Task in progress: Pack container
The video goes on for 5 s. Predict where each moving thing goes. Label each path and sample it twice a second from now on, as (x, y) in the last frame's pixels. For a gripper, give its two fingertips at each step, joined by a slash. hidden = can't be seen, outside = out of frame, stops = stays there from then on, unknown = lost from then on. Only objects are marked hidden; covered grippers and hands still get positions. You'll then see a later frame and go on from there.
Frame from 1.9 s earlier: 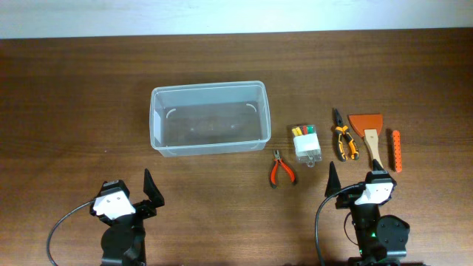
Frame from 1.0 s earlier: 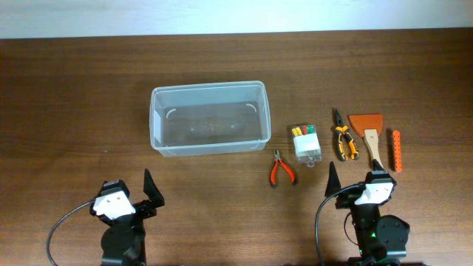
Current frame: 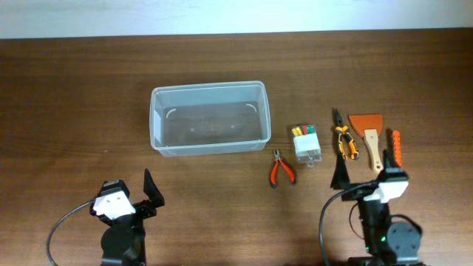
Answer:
robot's right gripper: (341, 152)/(383, 150) (351, 76)/(398, 70) (340, 59)/(382, 53) (338, 88)/(383, 81) (309, 131)/(345, 124) (304, 137)/(338, 133) (300, 142)/(334, 139) (294, 152)/(326, 149) (288, 147)/(319, 143) (291, 151)/(321, 147) (295, 150)/(316, 147)

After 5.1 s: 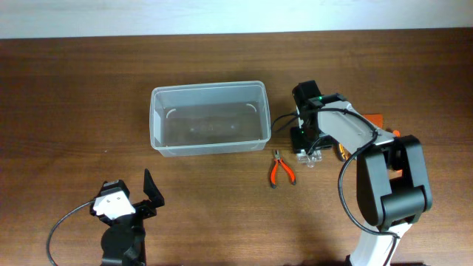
clear pack of colored tools: (307, 145) (285, 116) (262, 88) (221, 103) (214, 129) (220, 137) stops
robot's right gripper: (299, 150)/(315, 147) (304, 108)/(319, 105) (278, 64)/(293, 55) (215, 111)/(220, 89) (212, 138)/(216, 118) (212, 145)/(217, 121) (242, 119)/(262, 92) (360, 92)/(399, 89) (330, 140)/(362, 137) (331, 148)/(355, 145) (331, 148)/(350, 146)

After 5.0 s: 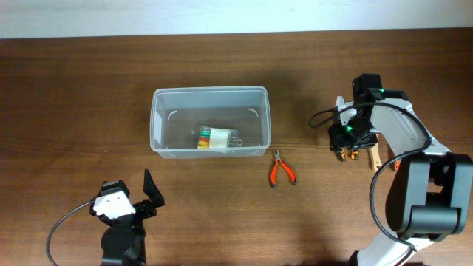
yellow and black long-nose pliers: (344, 137) (344, 137) (344, 137) (346, 135) (327, 128) (277, 113) (227, 98) (214, 104) (210, 116) (208, 125) (208, 125)
robot's right gripper: (331, 148)/(350, 146) (331, 146)/(347, 144) (329, 147)/(344, 145) (336, 147)/(338, 146) (341, 121)/(344, 121) (303, 59)/(305, 58) (233, 99)/(234, 97) (220, 125)/(221, 123) (216, 130)/(217, 128) (215, 137)/(223, 119) (318, 74)/(345, 62)

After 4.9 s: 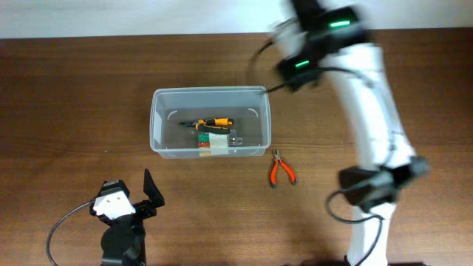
orange scraper with wooden handle: hidden (370, 139) (370, 139) (370, 139) (369, 139) (368, 140) (367, 131) (348, 87) (273, 55) (239, 96) (216, 122)
robot's right gripper: (283, 83)/(306, 68) (369, 76)/(403, 70) (380, 124)/(413, 124) (363, 144)/(392, 141) (356, 154)/(379, 152) (365, 152)/(374, 151) (369, 151)/(372, 151) (360, 95)/(363, 94) (271, 71)/(273, 68) (230, 113)/(232, 110) (230, 127)/(231, 124)

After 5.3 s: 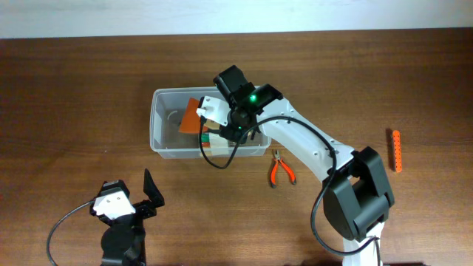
orange scraper with wooden handle: (211, 123) (207, 134) (193, 136) stops
orange bit holder strip: (396, 151) (396, 151) (396, 151) (396, 151) (396, 151) (396, 151) (396, 151) (397, 151) (401, 147) (386, 107) (288, 84)
robot's right gripper: (226, 129)/(227, 126) (220, 142)/(227, 121) (253, 98)/(276, 70) (397, 81)/(440, 82) (405, 107)/(442, 112) (380, 145)/(410, 149) (378, 150)/(402, 153) (386, 150)/(397, 152) (396, 154)/(398, 154) (389, 107)/(390, 107) (261, 77)/(262, 76)

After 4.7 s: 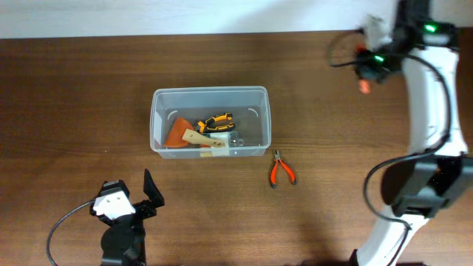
orange bit holder strip: (363, 69) (237, 95) (220, 123) (218, 122) stops
robot's right gripper: (355, 68)/(356, 67) (230, 98)/(230, 96) (219, 126)/(219, 125) (216, 142)/(223, 114) (307, 85)/(344, 61) (338, 128)/(381, 121) (308, 158)/(340, 155) (282, 170)/(312, 159) (284, 166)/(306, 157) (281, 175)/(299, 165) (282, 176)/(301, 166)

